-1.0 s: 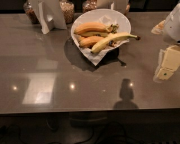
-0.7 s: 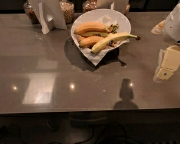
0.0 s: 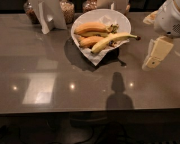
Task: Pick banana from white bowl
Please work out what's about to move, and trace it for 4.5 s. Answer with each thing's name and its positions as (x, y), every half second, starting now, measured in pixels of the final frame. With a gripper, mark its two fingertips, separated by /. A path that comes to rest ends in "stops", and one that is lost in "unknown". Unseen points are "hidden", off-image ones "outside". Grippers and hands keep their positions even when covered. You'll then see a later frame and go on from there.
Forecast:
robot gripper: (145, 69)/(144, 21) (133, 58)/(134, 15) (123, 47)/(125, 15) (115, 44)/(116, 21) (110, 44)/(110, 24) (108, 45)/(107, 27) (107, 47)/(107, 31) (107, 48)/(107, 34) (107, 48)/(107, 35) (109, 46)/(108, 36)

